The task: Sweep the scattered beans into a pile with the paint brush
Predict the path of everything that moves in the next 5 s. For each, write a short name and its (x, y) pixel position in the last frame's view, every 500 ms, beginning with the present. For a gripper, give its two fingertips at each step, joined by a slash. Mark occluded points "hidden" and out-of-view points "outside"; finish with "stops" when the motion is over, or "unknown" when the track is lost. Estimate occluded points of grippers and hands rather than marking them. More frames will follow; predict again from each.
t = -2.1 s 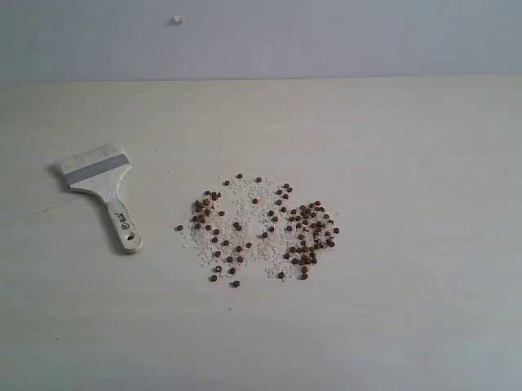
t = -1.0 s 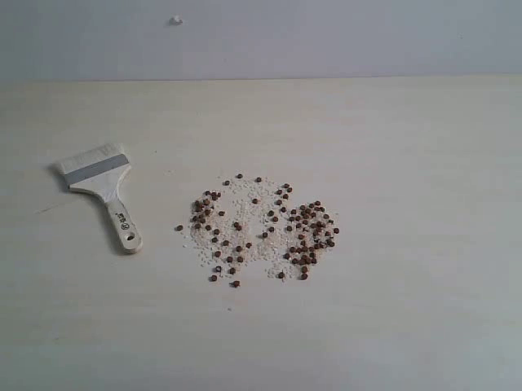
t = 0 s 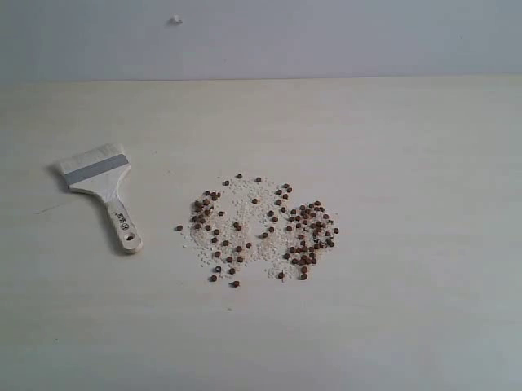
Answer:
white paint brush: (102, 187) (102, 187) (102, 187) (102, 187) (102, 187) (89, 192) (76, 198) (90, 192) (100, 178) (105, 166) (106, 159)
robot's left gripper: outside outside (70, 218)/(119, 209) (103, 231)/(158, 210) (79, 225)/(131, 202) (69, 232)/(117, 214) (63, 226)/(88, 222) (69, 216)/(93, 217) (75, 199)/(97, 205) (73, 174)/(94, 182) (78, 164)/(99, 172)

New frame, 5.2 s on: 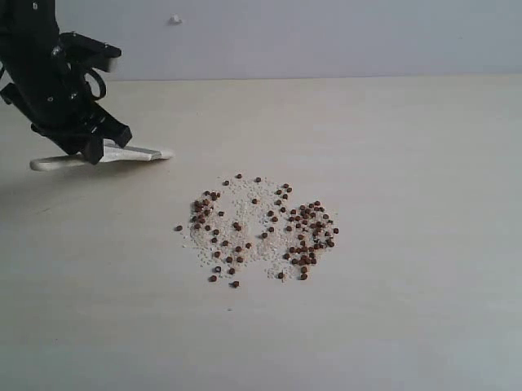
white paint brush: (107, 156) (104, 156) (118, 147) (129, 188) (132, 192) (133, 194) (133, 194) (128, 182) (120, 155) (127, 144) (141, 136)
robot's left gripper: (81, 151)/(102, 160) (77, 150)/(98, 159) (96, 135)/(116, 142) (110, 135)/(111, 136) (104, 149)/(139, 157) (108, 193)/(148, 201) (113, 203)/(147, 212) (113, 204)/(135, 212) (105, 154)/(127, 164) (116, 149)/(137, 158) (129, 136)/(151, 143)
robot's right gripper: outside (479, 46)/(479, 46) (284, 143)/(292, 109) (175, 162)/(178, 124) (182, 107)/(193, 73) (245, 47)/(267, 17) (265, 43)/(289, 14) (270, 44)/(295, 16) (226, 111)/(241, 79) (183, 162)/(194, 123) (170, 169)/(181, 126)

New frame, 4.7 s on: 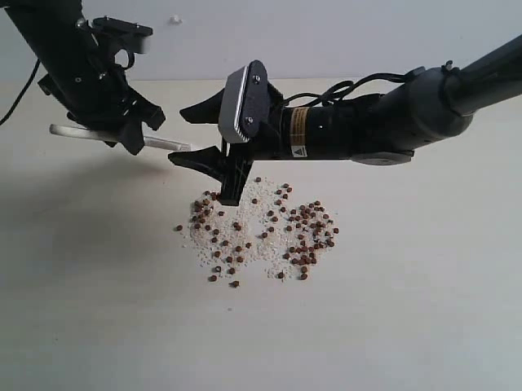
white paint brush: (130, 139) (148, 134) (150, 137) (172, 137) (215, 95) (244, 70) (255, 76) (260, 81) (255, 87) (250, 93) (249, 88)
robot's left gripper: (121, 142)/(142, 150) (147, 139)/(167, 144) (149, 144)/(170, 148) (160, 93)/(198, 103) outside outside outside (203, 18)/(218, 29) outside/(256, 15) outside outside
robot's right gripper: (170, 158)/(181, 115) (164, 162)/(177, 119) (177, 167)/(187, 136) (176, 159)/(181, 149) (189, 110)/(196, 105) (241, 68)/(245, 67) (249, 99)/(252, 97) (248, 89)/(251, 88) (238, 94)/(241, 93) (236, 102)/(239, 100) (236, 102)/(238, 100)

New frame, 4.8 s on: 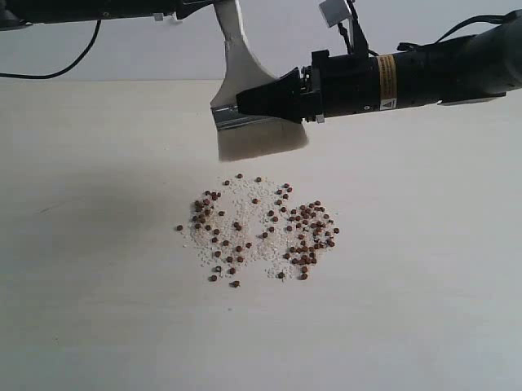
white paint brush: (250, 91) (249, 84) (239, 91) (246, 103) (249, 114) (260, 104) (304, 75) (379, 33) (417, 10) (437, 21) (443, 49)
robot's left gripper: outside outside outside (268, 9)/(270, 12) (270, 23)/(271, 26) outside/(275, 8) outside (157, 21)/(157, 21) (1, 41)/(1, 41) outside outside
robot's right gripper: (236, 102)/(238, 101) (234, 93)/(240, 88) (232, 55)/(243, 49) (221, 52)/(232, 45) (224, 58)/(228, 54) (226, 48)/(229, 46) (277, 16)/(283, 13) outside outside outside outside

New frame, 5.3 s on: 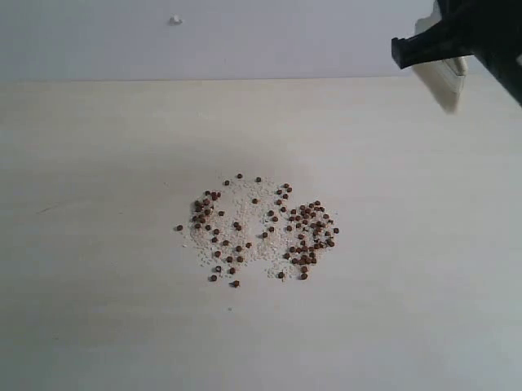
white paint brush: (436, 46) (391, 107) (344, 169) (283, 154) (282, 127) (271, 116) (218, 165) (225, 129) (220, 128) (205, 151) (194, 159)
brown beans and white grains: (260, 230) (260, 230) (258, 230) (247, 231) (247, 231) (247, 231) (246, 235) (246, 239) stops
robot's right gripper: outside (371, 81)/(381, 77) (337, 143)/(347, 140) (260, 114)/(269, 113) (289, 56)/(298, 52) (251, 93)/(257, 87) (188, 151)/(190, 144) (188, 157)/(188, 148) (176, 108)/(177, 98) (159, 142)/(158, 133) (163, 162)/(161, 154)

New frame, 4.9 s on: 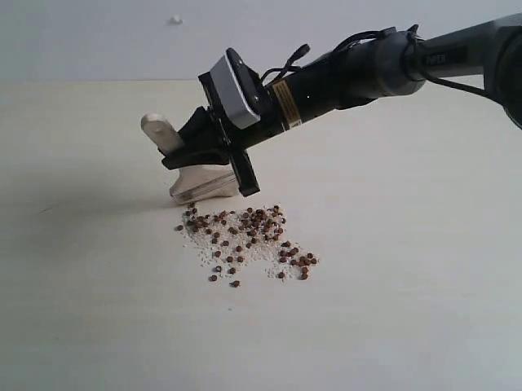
white paint brush: (193, 169) (199, 122) (198, 91) (169, 125) (140, 158) (119, 175) (174, 179) (188, 169) (121, 155) hidden (253, 96)
robot's right gripper: (163, 163)/(161, 155) (160, 156)/(159, 150) (167, 22)/(171, 17) (211, 38)/(221, 37) (138, 107)/(149, 105) (106, 139)/(116, 136) (162, 146)/(171, 145) (178, 135)/(187, 133) (72, 120)/(83, 116) (160, 114)/(172, 108) (168, 61)/(174, 47)

